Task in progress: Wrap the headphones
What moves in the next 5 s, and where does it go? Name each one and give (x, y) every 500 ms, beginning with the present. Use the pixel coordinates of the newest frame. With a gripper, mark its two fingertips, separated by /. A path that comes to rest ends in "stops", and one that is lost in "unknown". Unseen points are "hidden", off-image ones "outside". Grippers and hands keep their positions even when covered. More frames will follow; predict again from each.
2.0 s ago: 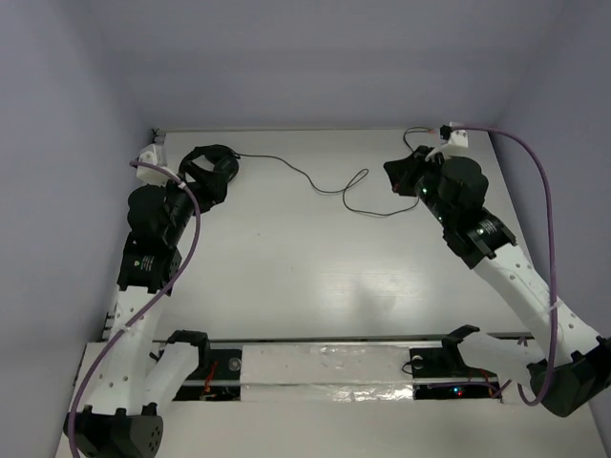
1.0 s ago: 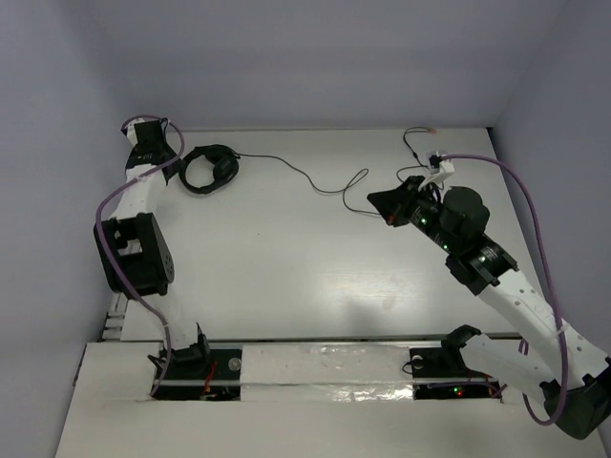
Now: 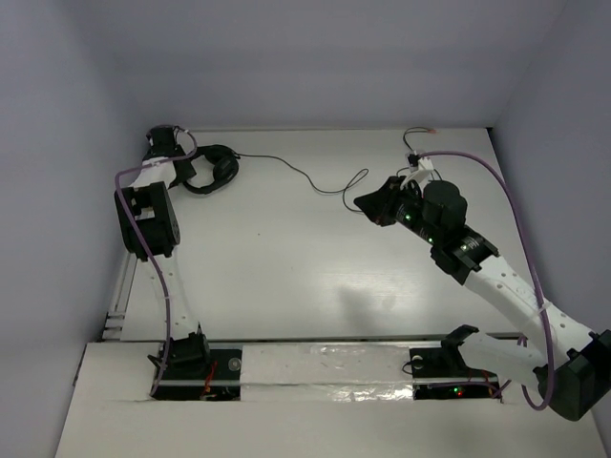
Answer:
black headphones: (210, 169) (228, 158) (250, 145) (282, 127) (296, 149) (304, 172) (304, 155) (303, 108) (274, 108) (264, 114) (298, 149)
thin black headphone cable: (363, 181) (368, 181) (373, 181) (381, 182) (387, 184) (390, 186) (389, 188) (379, 201) (362, 204) (357, 208) (365, 207)
robot's left gripper: (178, 185)/(190, 179) (182, 182)/(185, 180) (206, 166)/(209, 164) (238, 120)/(242, 119) (265, 139)/(268, 139) (275, 163)/(278, 164) (276, 140)/(279, 141) (273, 101)/(276, 101) (240, 125)/(243, 123) (225, 129)/(229, 127) (272, 167)/(276, 167)
robot's right gripper: (353, 200)/(355, 199) (356, 198)/(356, 198) (346, 192)/(346, 192) (344, 170)/(361, 161) (323, 186)/(338, 173) (316, 167)/(331, 156) (312, 179)/(322, 172) (302, 228)/(302, 228) (289, 264)/(289, 264) (296, 280)/(296, 280) (308, 244)/(308, 244)

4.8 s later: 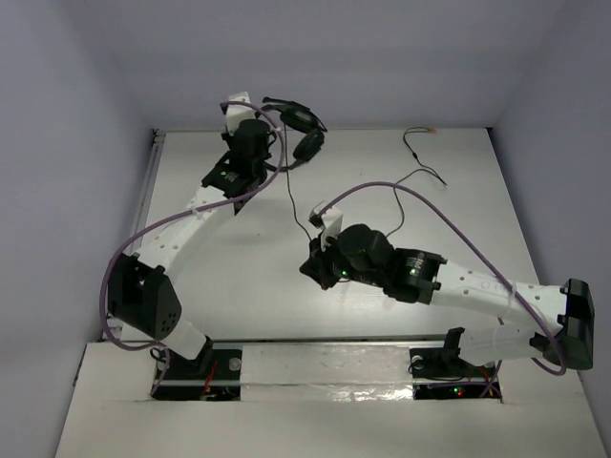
black headphones: (292, 132) (304, 169) (310, 198) (313, 211) (319, 212) (324, 193) (331, 171) (331, 130) (307, 100) (280, 95) (277, 136)
thin black headphone cable: (360, 210) (370, 205) (372, 201) (367, 197) (367, 196) (371, 194) (372, 189) (364, 189) (340, 198) (316, 210) (313, 222)
robot's left gripper: (247, 142)/(251, 141) (265, 189)/(269, 189) (269, 190)/(273, 191) (272, 203)/(276, 204) (279, 196)/(283, 198) (284, 183)/(289, 184) (288, 155)/(293, 157) (285, 117)/(289, 117) (254, 96)/(258, 95) (234, 101)/(238, 99) (229, 141)/(233, 140)
robot's right gripper: (299, 268)/(299, 268) (329, 227)/(329, 227) (350, 198)/(350, 198) (353, 167)/(353, 167) (354, 159)/(354, 159) (342, 177)/(342, 177) (319, 193)/(320, 192) (304, 218)/(305, 218) (275, 259)/(276, 258) (262, 309)/(262, 309) (266, 308)/(266, 308)

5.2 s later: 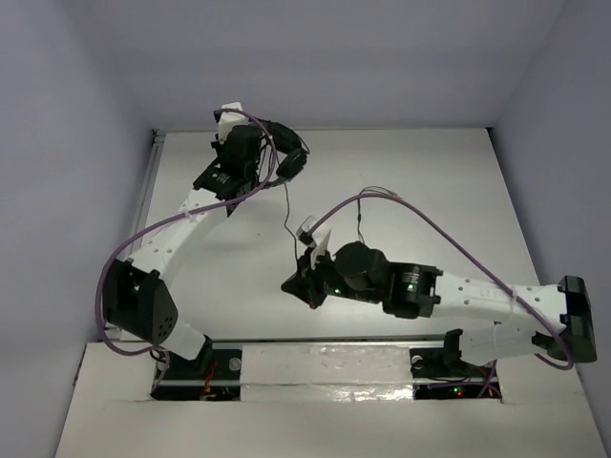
black headphones: (276, 153) (279, 154) (301, 174) (306, 208) (313, 228) (322, 246) (308, 235) (321, 235) (333, 229) (335, 239) (330, 235)
thin black headphone cable: (311, 227) (321, 227) (333, 227) (346, 219) (346, 223) (347, 228) (347, 222) (352, 219) (357, 215) (357, 226) (356, 220)
robot's left gripper: (230, 156)/(235, 156) (230, 157)/(234, 156) (262, 163)/(266, 163) (264, 201)/(268, 202) (273, 217)/(277, 219) (287, 224)/(291, 226) (272, 216)/(276, 218) (285, 216)/(289, 218) (297, 211)/(301, 214) (303, 209)/(306, 212) (303, 206)/(306, 209)
robot's right gripper: (280, 287)/(280, 287) (304, 269)/(304, 269) (312, 239)/(312, 239) (348, 186)/(348, 186) (358, 156)/(358, 156) (355, 162)/(355, 162) (369, 157)/(369, 157) (372, 152)/(372, 152) (372, 141)/(372, 141) (356, 152)/(359, 152) (356, 146)/(357, 146)

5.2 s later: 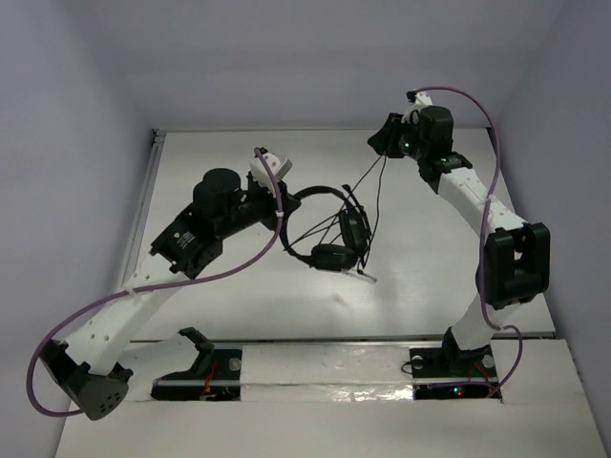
black headphones: (327, 231) (329, 227) (326, 202) (316, 147) (306, 93) (273, 88) (246, 87) (249, 113) (278, 146) (312, 186) (315, 199)
thin black headphone cable: (356, 214) (360, 203) (353, 188) (335, 166) (318, 143) (296, 153) (277, 171) (290, 193) (325, 196) (345, 196) (341, 203)
robot's left gripper: (297, 199)/(301, 202) (301, 198)/(304, 202) (310, 170)/(313, 173) (298, 120)/(302, 120) (259, 94)/(263, 92) (215, 91)/(219, 87) (208, 109)/(211, 105) (202, 128)/(206, 125) (231, 147)/(235, 145) (276, 187)/(281, 187) (278, 195)/(283, 197)
robot's right gripper: (370, 140)/(377, 140) (383, 137)/(387, 137) (376, 160)/(376, 160) (343, 189)/(343, 189) (331, 218)/(331, 218) (318, 237)/(318, 237) (303, 280)/(303, 280) (310, 267)/(310, 267) (345, 215)/(345, 215) (356, 156)/(356, 156) (353, 141)/(353, 141)

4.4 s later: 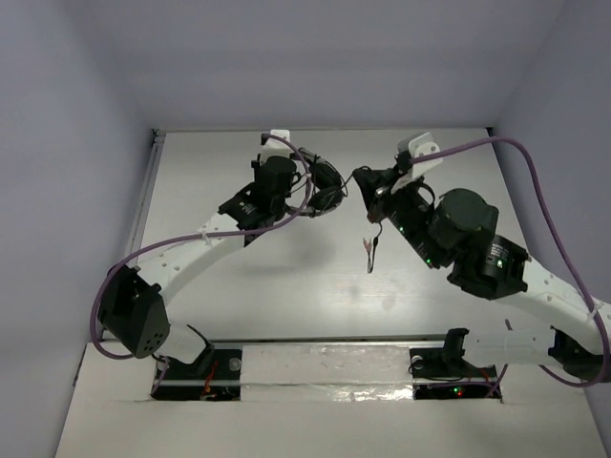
black headphones: (311, 182) (314, 195) (317, 209) (314, 205) (312, 191) (312, 171) (310, 144) (307, 125) (304, 105) (308, 111) (309, 113)
thin black headphone cable: (346, 194) (342, 201) (338, 208) (332, 205) (325, 196) (320, 184) (316, 167) (310, 151) (303, 136) (304, 145) (304, 132)
robot's left gripper: (270, 175)/(275, 175) (278, 195)/(283, 196) (286, 197)/(291, 199) (268, 179)/(273, 180) (274, 165)/(279, 167) (277, 152)/(282, 153) (265, 126)/(270, 126) (260, 104)/(265, 103) (257, 96)/(261, 95) (262, 100)/(266, 100) (261, 102)/(266, 102)
robot's right gripper: (354, 168)/(354, 168) (351, 142)/(351, 142) (351, 147)/(351, 147) (357, 157)/(357, 157) (332, 174)/(333, 174) (318, 192)/(322, 189) (320, 206)/(323, 204) (314, 223)/(318, 221) (323, 218)/(334, 214) (306, 239)/(312, 229) (311, 224)/(319, 218)

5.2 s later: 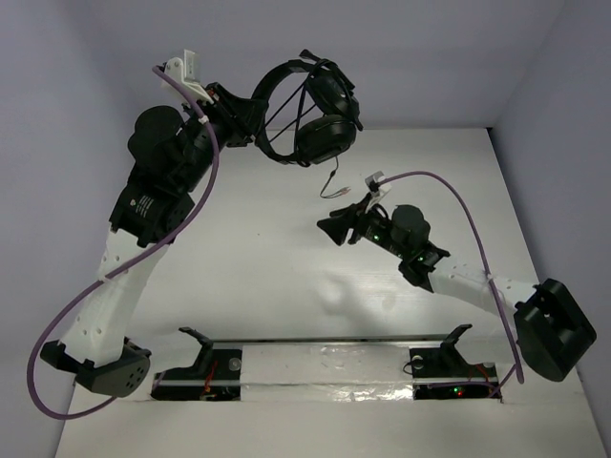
black headphones: (308, 111) (312, 112) (309, 111) (302, 106) (285, 99) (287, 136) (298, 168) (303, 197) (305, 217) (311, 226) (313, 229)
thin black headphone cable: (307, 126) (313, 140) (304, 138) (303, 135) (291, 134) (296, 169) (307, 193) (314, 200) (317, 207) (318, 212) (319, 217)
robot's left gripper: (261, 101)/(266, 100) (267, 101)/(271, 101) (264, 102)/(269, 101) (262, 102)/(267, 101) (236, 101)/(241, 99) (233, 126)/(238, 125) (256, 158)/(260, 158) (259, 194)/(264, 194) (270, 202)/(274, 203) (274, 202)/(279, 204) (277, 196)/(281, 197)
robot's right gripper: (317, 221)/(328, 214) (321, 215)/(336, 210) (295, 212)/(303, 207) (300, 197)/(302, 197) (289, 239)/(289, 239) (305, 284)/(305, 284) (325, 236)/(325, 236) (341, 193)/(341, 193) (348, 166)/(348, 166) (347, 166)/(347, 166) (345, 190)/(345, 190)

